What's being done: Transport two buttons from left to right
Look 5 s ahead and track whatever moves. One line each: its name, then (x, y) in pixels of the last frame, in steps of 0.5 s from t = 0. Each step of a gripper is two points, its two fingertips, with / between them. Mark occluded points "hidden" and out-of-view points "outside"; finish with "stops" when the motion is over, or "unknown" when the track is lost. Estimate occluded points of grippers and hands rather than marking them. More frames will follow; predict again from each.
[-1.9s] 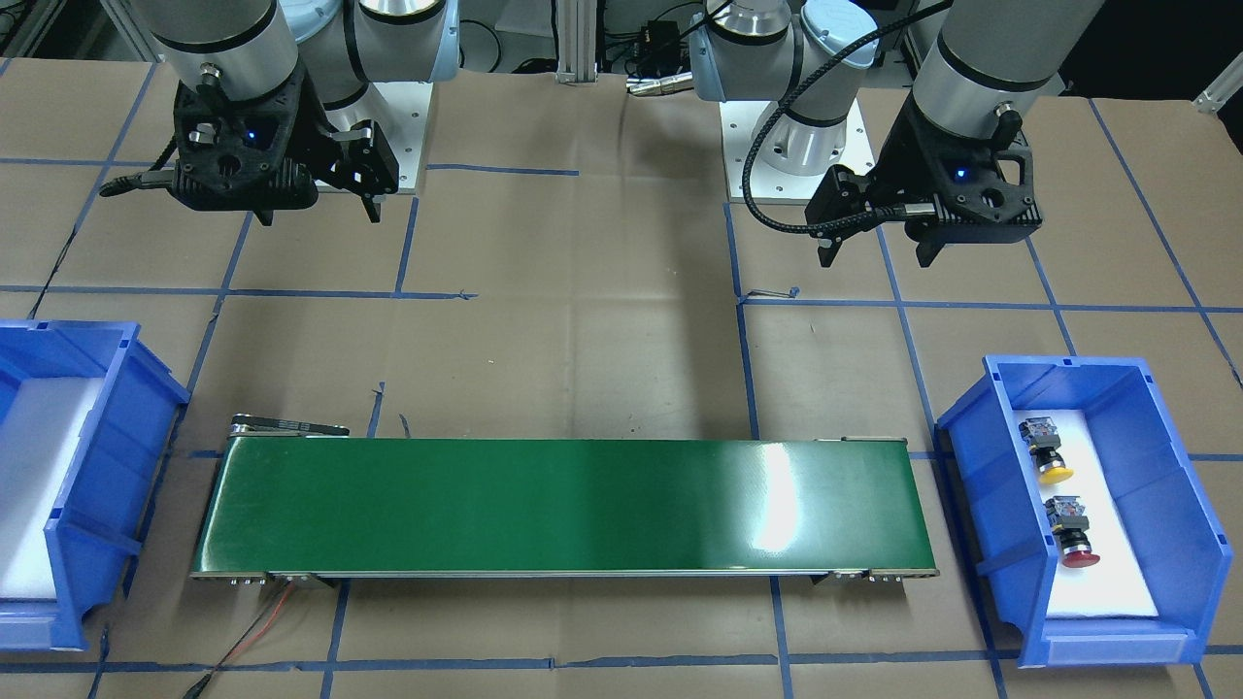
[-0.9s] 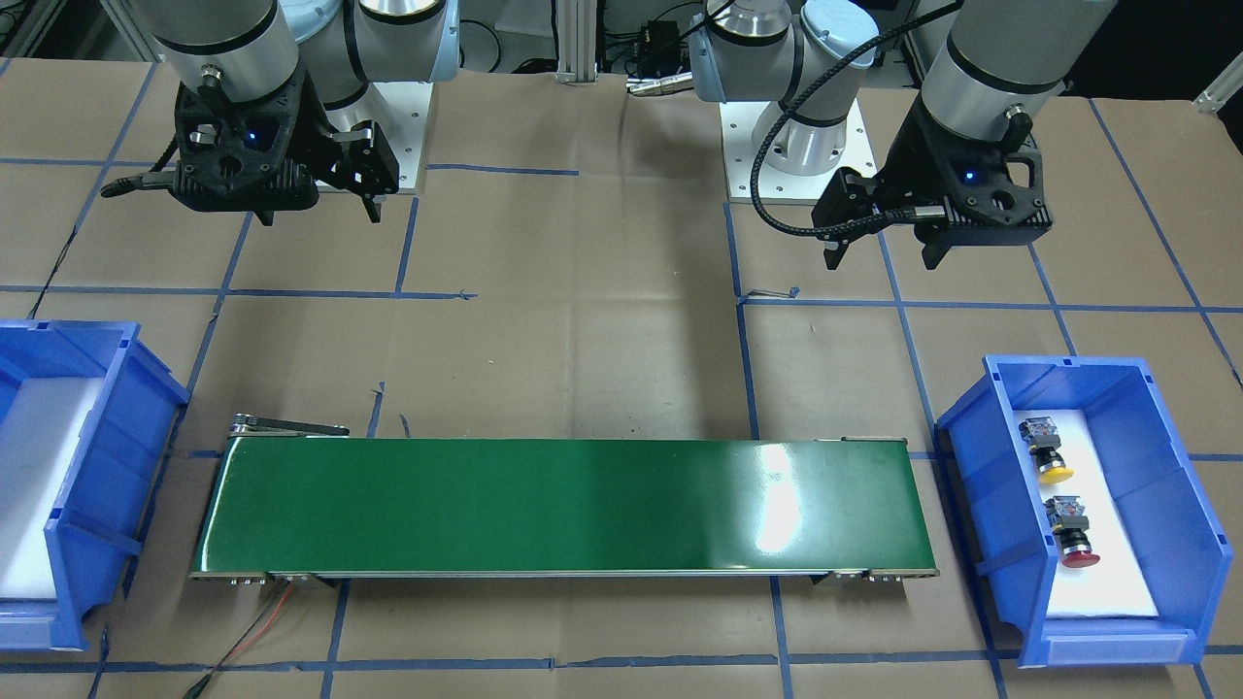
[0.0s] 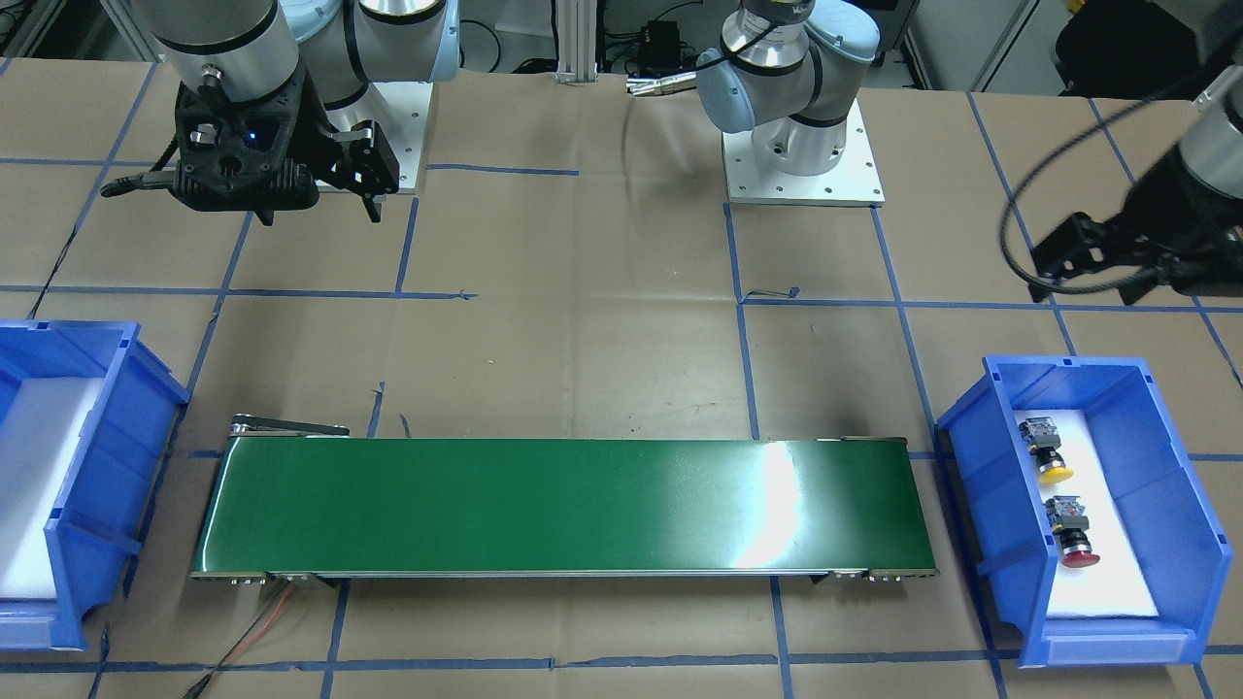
yellow push button: (1047, 450) (1047, 450) (1047, 450) (1047, 450) (1047, 450) (1056, 449) (1059, 445) (1034, 440) (1008, 434) (951, 447) (847, 486)
robot's left gripper: (1121, 300)/(1037, 298) (1166, 364)/(1089, 366) (1138, 425)/(1066, 427) (1091, 447)/(1024, 449) (1069, 449)/(1006, 451) (1057, 455)/(1024, 456) (1084, 452)/(1054, 453) (1147, 416)/(1113, 416) (1083, 423)/(1046, 418) (950, 438)/(913, 434) (855, 487)/(821, 484)

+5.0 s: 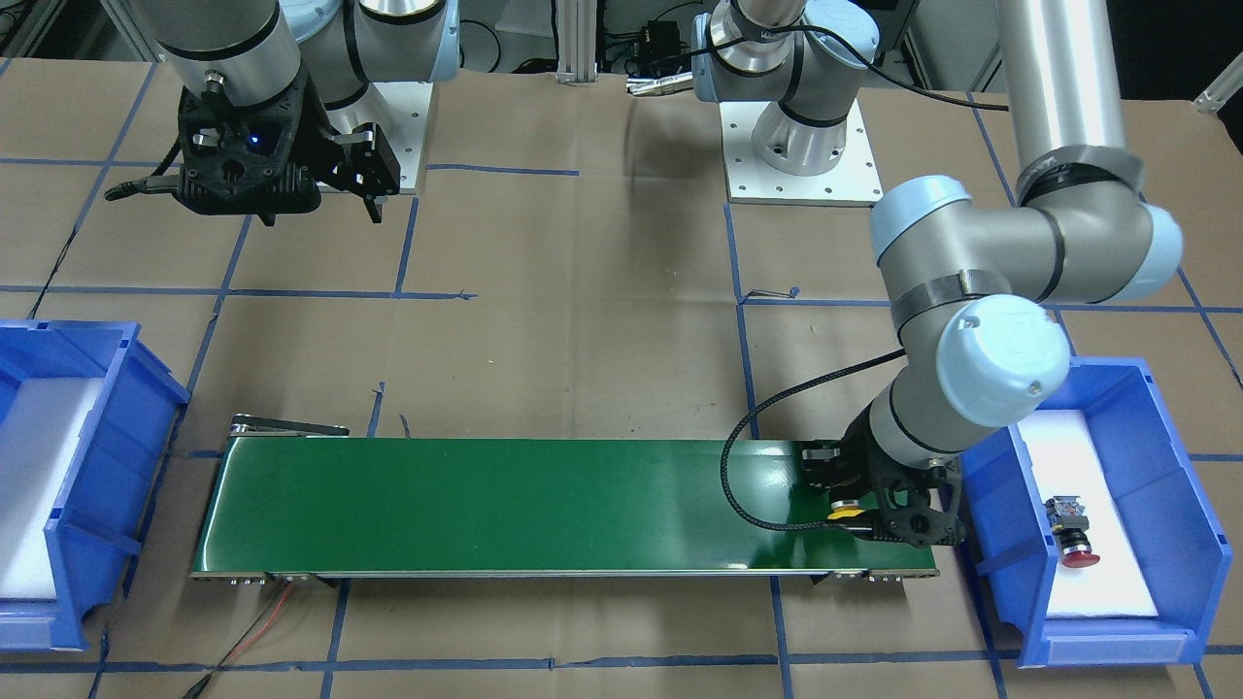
yellow push button: (843, 487) (825, 492) (807, 496) (788, 497) (769, 497) (751, 497) (734, 495) (715, 495) (696, 495) (676, 495) (655, 495)
red push button: (1072, 532) (1072, 532) (1072, 532) (1072, 532) (1072, 532) (1072, 532) (1072, 532) (1072, 532) (1077, 530) (1099, 524) (1120, 517)
robot's left gripper: (853, 487)/(819, 485) (840, 492)/(804, 490) (884, 486)/(803, 484) (932, 452)/(842, 449) (1056, 458)/(968, 455) (1166, 461)/(1082, 458) (1160, 494)/(1083, 492) (1123, 513)/(1052, 512) (1102, 525)/(1037, 524) (1094, 533)/(1048, 532) (1117, 521)/(1085, 520)

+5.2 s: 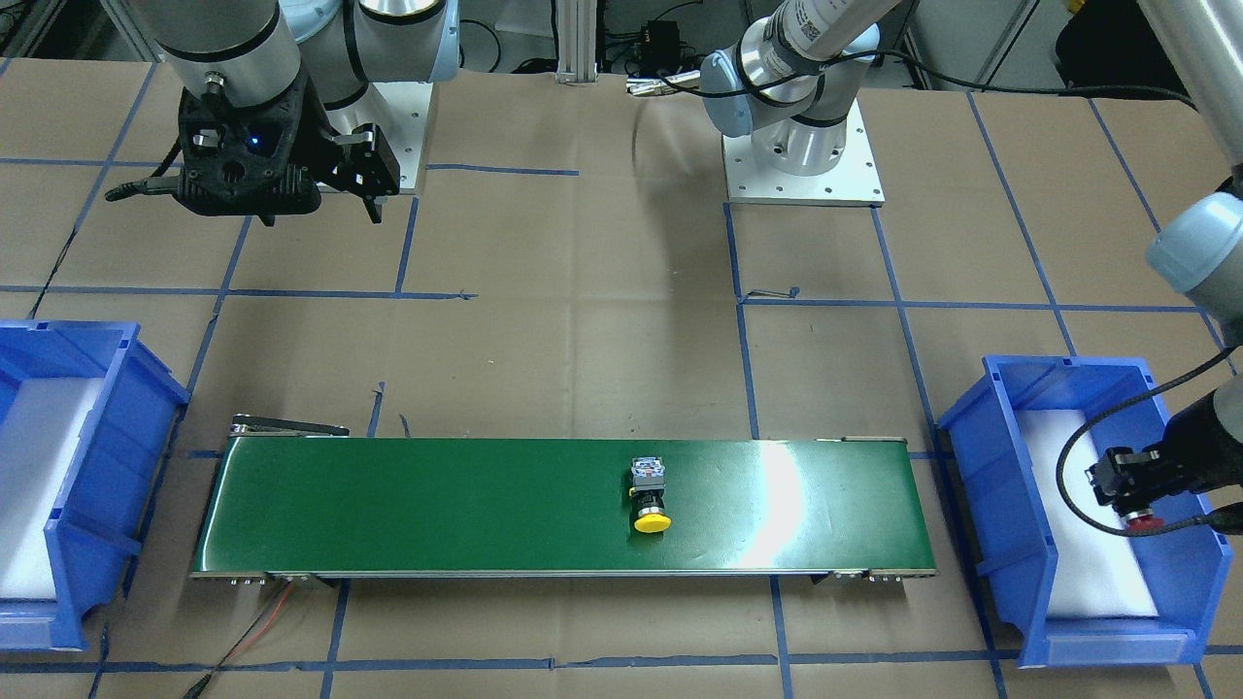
yellow push button: (649, 495) (628, 495) (607, 495) (585, 495) (564, 495) (543, 495) (523, 495) (502, 495) (481, 495) (459, 495) (436, 495)
red push button: (1134, 495) (1061, 478) (987, 461) (922, 460) (881, 479) (869, 486) (855, 491) (837, 491) (818, 491) (798, 491) (778, 491)
robot's left gripper: (1131, 499)/(1098, 499) (1138, 443)/(1102, 441) (1029, 451)/(993, 449) (916, 448)/(880, 445) (888, 480)/(854, 477) (873, 489)/(841, 487) (875, 490)/(839, 487) (926, 484)/(847, 479) (953, 406)/(864, 399) (922, 307)/(831, 299) (904, 280)/(814, 270)
robot's right gripper: (375, 216)/(277, 219) (375, 216)/(278, 218) (375, 216)/(278, 218) (375, 216)/(278, 218) (380, 240)/(284, 243) (383, 346)/(288, 349) (385, 441)/(290, 445) (385, 459)/(292, 463) (368, 452)/(276, 455) (366, 446)/(276, 446) (372, 444)/(285, 444)

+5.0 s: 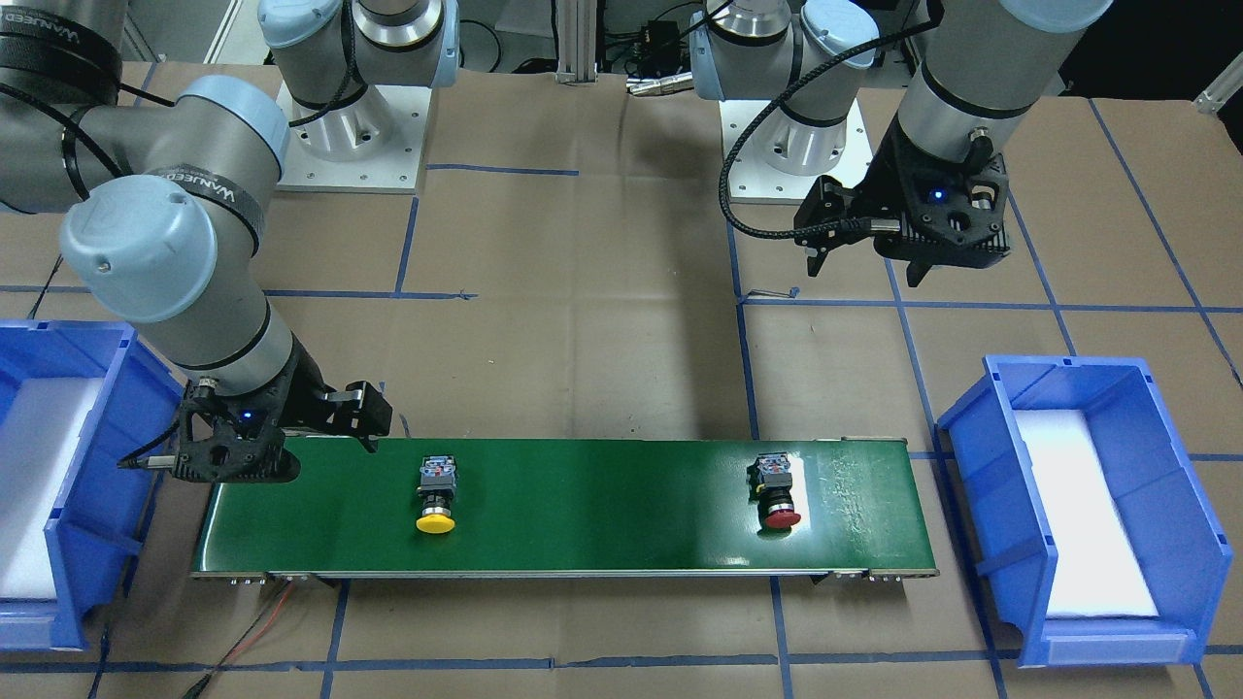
yellow push button: (435, 495) (414, 496) (393, 496) (360, 496) (244, 490) (128, 484) (43, 480) hidden hidden hidden (66, 429)
red push button: (777, 491) (757, 491) (736, 491) (716, 491) (696, 491) (675, 491) (655, 491) (635, 491) (614, 491) (594, 491) (574, 491)
robot's right gripper: (372, 444)/(285, 444) (391, 452)/(309, 455) (407, 459)/(329, 462) (409, 481)/(335, 483) (386, 477)/(349, 479) (283, 477)/(244, 475) (59, 455)/(16, 453) outside (39, 431)/(3, 432) (86, 422)/(52, 423) (96, 417)/(41, 418)

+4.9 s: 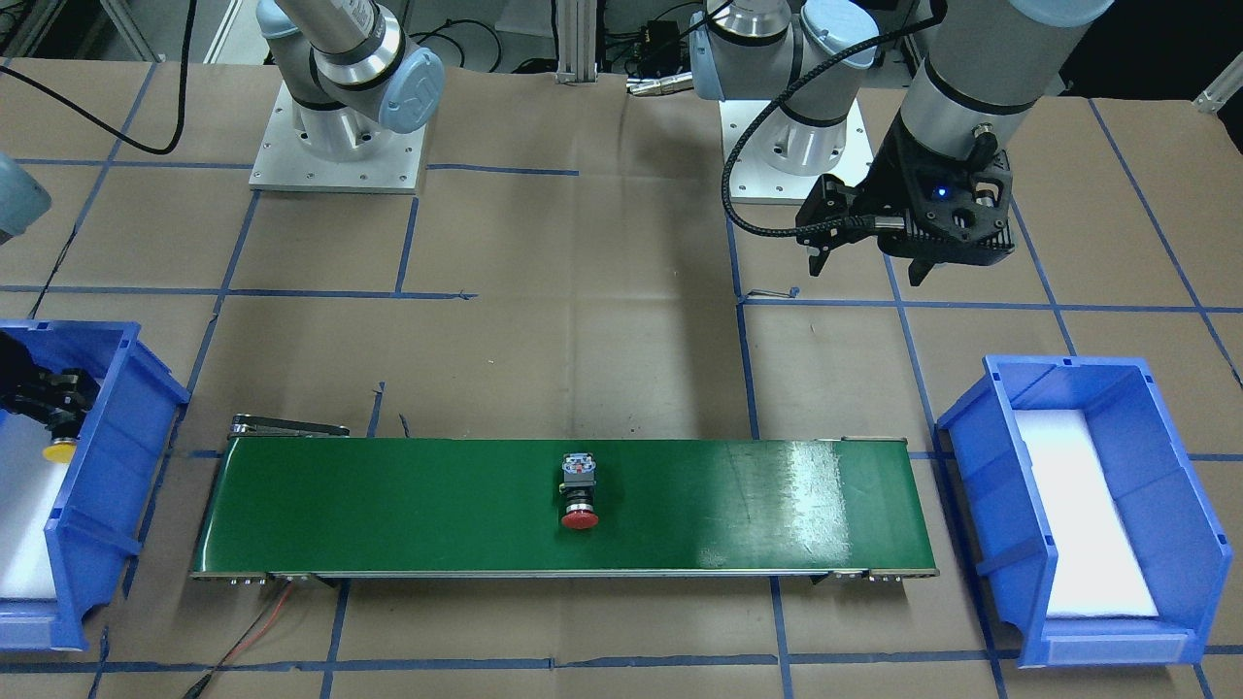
red push button: (579, 491) (558, 491) (537, 491) (516, 491) (497, 491) (477, 491) (457, 491) (436, 491) (414, 491) (376, 499) (327, 511)
robot's right gripper: (93, 418)/(51, 418) (70, 418)/outside outside (93, 408)/outside (336, 400)/(233, 391) (388, 406)/(290, 399) (392, 431)/(300, 423) (419, 466)/(334, 463) (436, 465)/(357, 465) (439, 464)/(367, 465) (386, 482)/(350, 483)

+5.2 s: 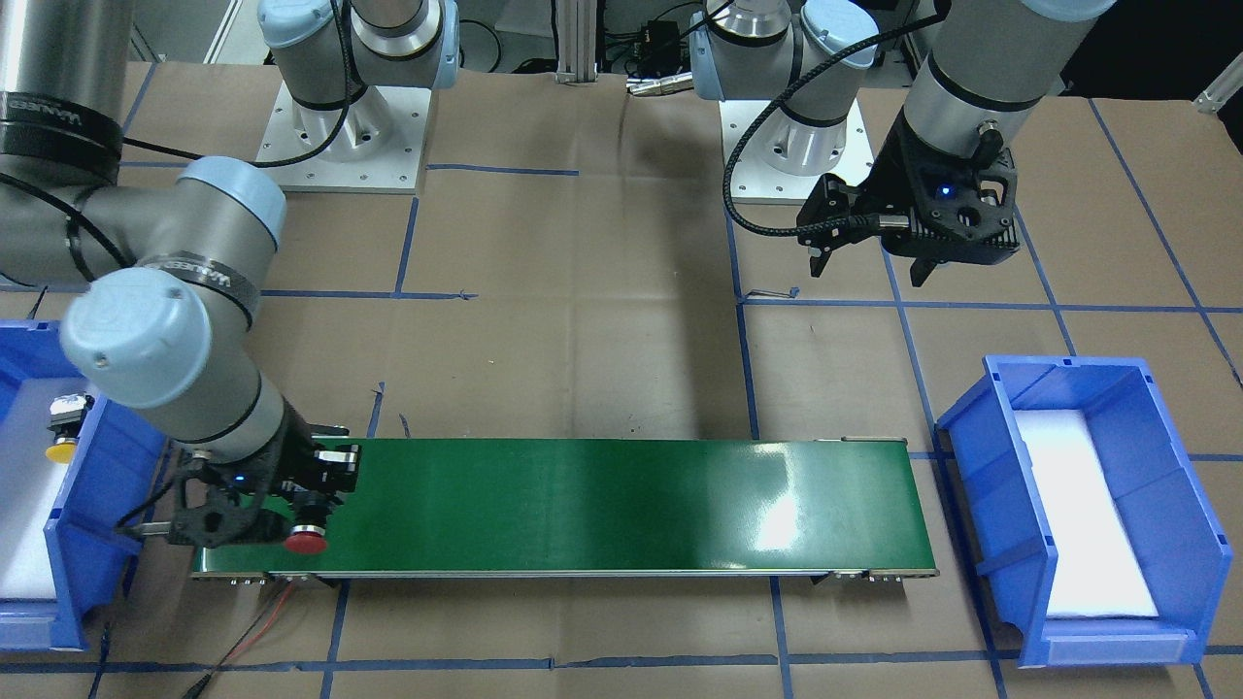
red push button: (311, 515) hidden hidden hidden hidden (10, 522) (14, 524) stops
robot's right gripper: (348, 492)/(312, 493) (137, 468)/(92, 469) outside outside (14, 497)/outside (36, 505)/outside (45, 507)/outside outside outside (195, 213)/(80, 214) (302, 172)/(198, 173)

